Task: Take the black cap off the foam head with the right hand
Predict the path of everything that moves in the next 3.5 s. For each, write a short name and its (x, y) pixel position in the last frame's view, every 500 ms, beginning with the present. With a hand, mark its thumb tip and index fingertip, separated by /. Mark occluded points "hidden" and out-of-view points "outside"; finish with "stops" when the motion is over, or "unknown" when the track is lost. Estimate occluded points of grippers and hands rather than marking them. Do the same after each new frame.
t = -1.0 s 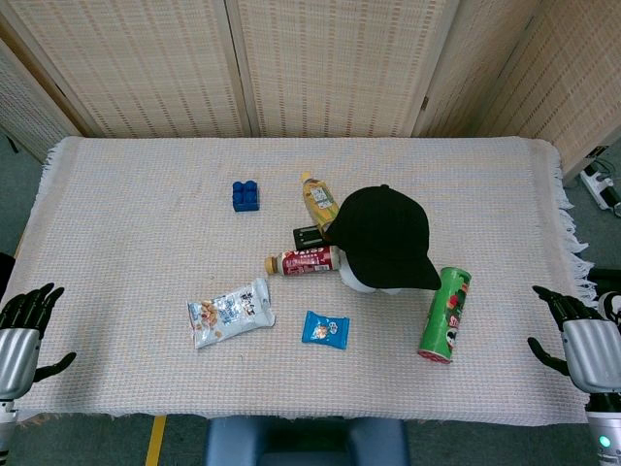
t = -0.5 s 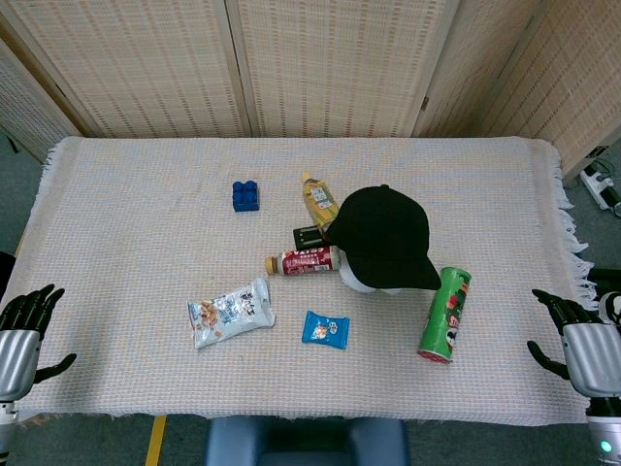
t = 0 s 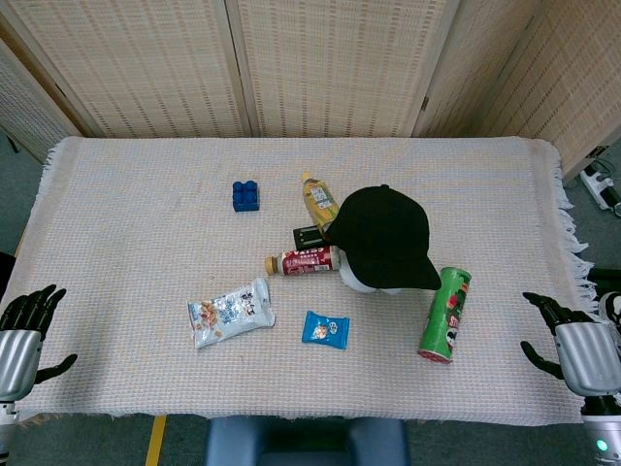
black baseball cap: (383, 236) (383, 236) (383, 236) (386, 230) (404, 207) (441, 194) (458, 220) (452, 232)
left robot hand: (77, 355)/(66, 289) (79, 355)/(69, 289) (76, 357)/(66, 291) (77, 358)/(67, 291) (82, 357)/(73, 290) (88, 358)/(80, 291) (92, 359)/(86, 292) (92, 359)/(86, 292)
right robot hand: (522, 342)/(523, 293) (478, 315)/(472, 269) (423, 293)/(418, 253) (419, 272)/(421, 252) (440, 243)/(444, 231) (464, 229)/(470, 216) (475, 254)/(478, 235) (463, 282)/(466, 248)

